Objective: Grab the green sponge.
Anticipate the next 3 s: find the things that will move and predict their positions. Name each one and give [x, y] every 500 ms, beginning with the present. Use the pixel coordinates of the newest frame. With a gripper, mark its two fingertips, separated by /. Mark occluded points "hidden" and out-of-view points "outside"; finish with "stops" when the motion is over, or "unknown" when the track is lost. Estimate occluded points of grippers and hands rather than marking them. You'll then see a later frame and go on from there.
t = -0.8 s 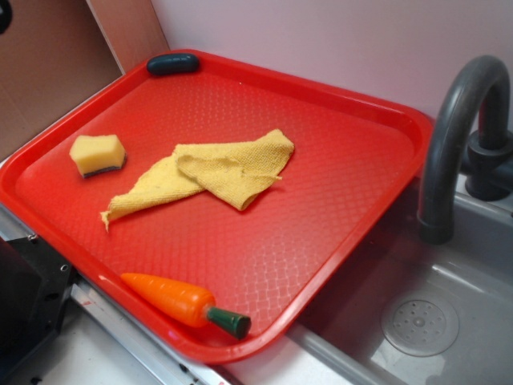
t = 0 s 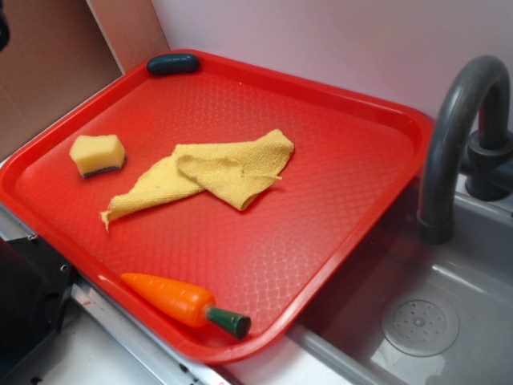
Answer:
yellow sponge with green pad: [99, 156] [99, 156] [99, 156] [99, 156] [97, 156] [89, 148] [54, 78]
robot's right gripper: [9, 21]/[18, 44] [40, 55]/[44, 88] [68, 88]/[73, 125] [88, 117]/[92, 156] [101, 139]/[103, 171] [98, 146]/[100, 167] [63, 84]/[80, 95]

